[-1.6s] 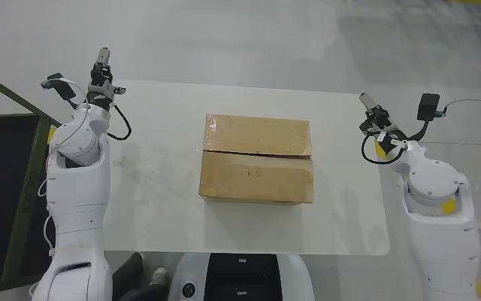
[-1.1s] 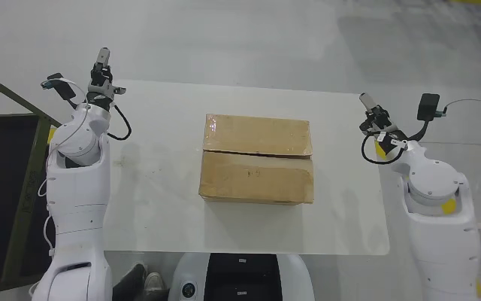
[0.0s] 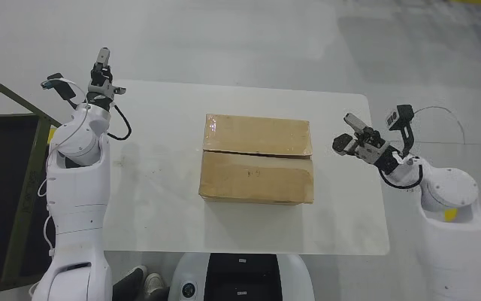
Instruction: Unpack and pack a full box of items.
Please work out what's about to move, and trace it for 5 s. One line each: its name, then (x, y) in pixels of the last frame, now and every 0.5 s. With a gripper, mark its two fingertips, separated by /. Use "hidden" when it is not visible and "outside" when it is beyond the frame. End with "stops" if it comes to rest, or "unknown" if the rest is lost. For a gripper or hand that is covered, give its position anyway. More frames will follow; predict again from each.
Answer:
robot's right gripper: (349, 114)/(335, 140) (334, 139)/(325, 158) (334, 139)/(325, 158) (330, 146)/(323, 162) (324, 154)/(318, 167) (318, 157)/(312, 168) (331, 159)/(315, 168) (338, 185)/(312, 184) (331, 220)/(308, 210) (315, 239)/(301, 231) (302, 230)/(298, 233)

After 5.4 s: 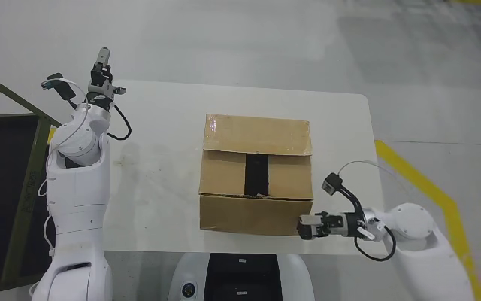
robot's left gripper: (117, 82)/(104, 48) (117, 82)/(104, 48) (117, 82)/(104, 48) (117, 82)/(104, 48) (117, 82)/(104, 48) (117, 82)/(104, 48) (135, 82)/(116, 50) (171, 102)/(153, 83) (185, 120)/(164, 104) (196, 129)/(175, 115) (219, 164)/(190, 151)
robot's right gripper: (301, 219)/(299, 228) (301, 215)/(297, 226) (323, 204)/(310, 210) (359, 169)/(339, 177) (369, 160)/(346, 168) stops

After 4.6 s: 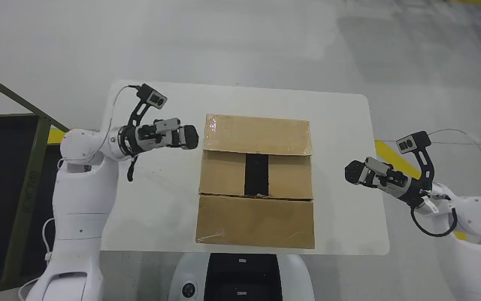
robot's left gripper: (202, 136)/(176, 122) (222, 172)/(196, 159) (222, 178)/(208, 162) (218, 169)/(208, 147) (219, 154)/(207, 130) (222, 132)/(203, 108) (220, 100)/(198, 70) (220, 84)/(202, 51) (223, 92)/(216, 60) (218, 86)/(208, 51) (212, 94)/(217, 68)

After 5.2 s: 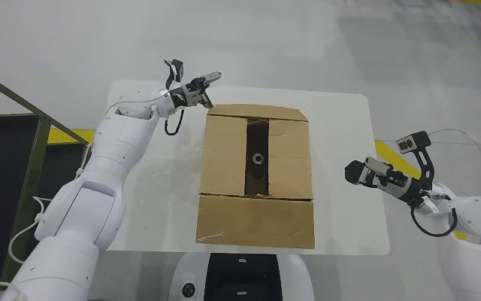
robot's left gripper: (214, 99)/(219, 73) (196, 69)/(192, 42) (179, 75)/(160, 52) (156, 96)/(136, 83) (135, 95)/(109, 82) stops
robot's right gripper: (369, 160)/(346, 168) (369, 160)/(346, 168) (369, 160)/(346, 168) (369, 160)/(346, 168) (369, 160)/(346, 168) (369, 160)/(346, 168) (334, 166)/(324, 171) (268, 172)/(274, 178) (258, 172)/(267, 178) (249, 170)/(263, 177) (234, 168)/(248, 179)

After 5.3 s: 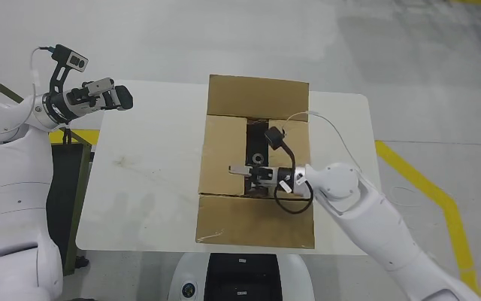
robot's left gripper: (135, 95)/(109, 82) (135, 95)/(109, 82) (135, 95)/(109, 82) (130, 72)/(94, 57) (171, 100)/(143, 82) (173, 117)/(161, 100) (182, 125)/(180, 110) (188, 128)/(188, 112) (178, 112)/(172, 97) (176, 95)/(166, 84) (215, 100)/(217, 94)
robot's right gripper: (230, 167)/(241, 179) (231, 161)/(232, 171) (194, 170)/(206, 170) (159, 189)/(181, 182) (140, 204)/(168, 193) (154, 195)/(181, 181) (187, 190)/(211, 180) (200, 193)/(222, 183) (209, 191)/(229, 181) (234, 188)/(250, 181) (258, 198)/(268, 190)

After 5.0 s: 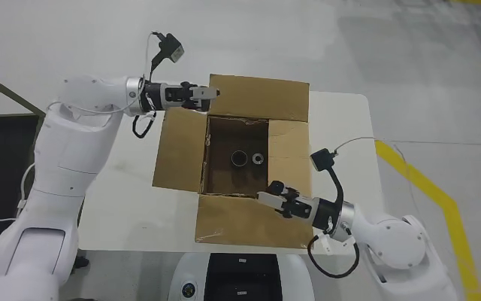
robot's left gripper: (215, 100)/(217, 94) (227, 108)/(237, 105) (228, 107)/(239, 103) (251, 110)/(275, 106) (269, 131)/(299, 131) (265, 147)/(294, 142) (276, 148)/(303, 142) (288, 140)/(312, 137) (292, 133)/(311, 130) (254, 113)/(264, 110) (208, 103)/(204, 96)
robot's right gripper: (258, 198)/(268, 190) (264, 218)/(270, 207) (263, 219)/(270, 207) (260, 231)/(269, 216) (258, 243)/(266, 227) (254, 246)/(264, 230) (250, 243)/(262, 229) (257, 211)/(267, 210) (284, 189)/(289, 190) (326, 180)/(324, 183) (341, 169)/(337, 179)

